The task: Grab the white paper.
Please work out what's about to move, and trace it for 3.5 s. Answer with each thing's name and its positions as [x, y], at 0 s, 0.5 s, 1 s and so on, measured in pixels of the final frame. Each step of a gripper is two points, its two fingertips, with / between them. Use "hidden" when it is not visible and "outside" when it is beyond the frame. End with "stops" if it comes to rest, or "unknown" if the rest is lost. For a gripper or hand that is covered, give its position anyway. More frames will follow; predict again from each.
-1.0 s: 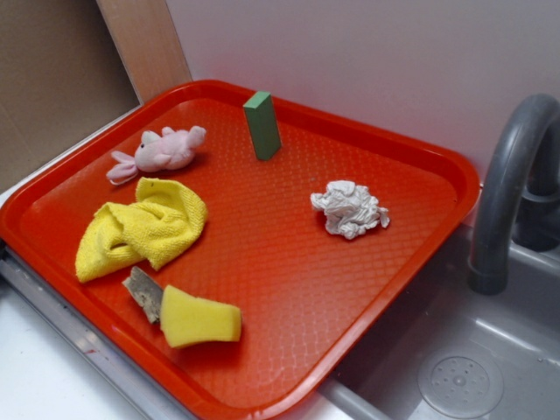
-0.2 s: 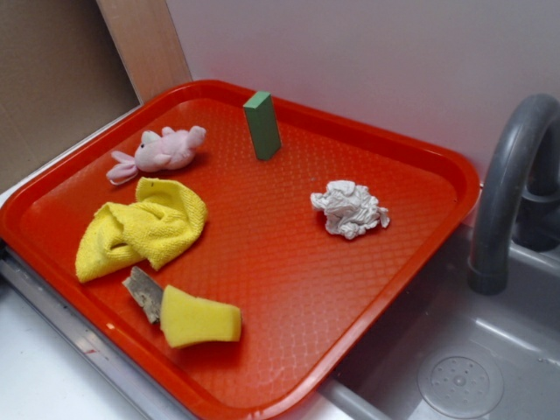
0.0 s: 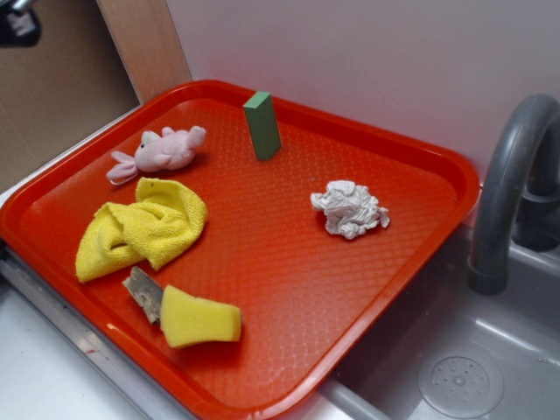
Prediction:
crumpled white paper: [349, 209] [349, 209] [349, 209] [350, 209] [351, 208] [351, 208] [313, 180] [222, 111]
robot's right gripper: outside/[14, 33] [110, 37]/[180, 21] [228, 100]/[304, 97] [281, 187]/[351, 197] [310, 211]/[377, 219] [317, 211]/[368, 218] [322, 214]/[350, 218] [219, 113]/[240, 117]

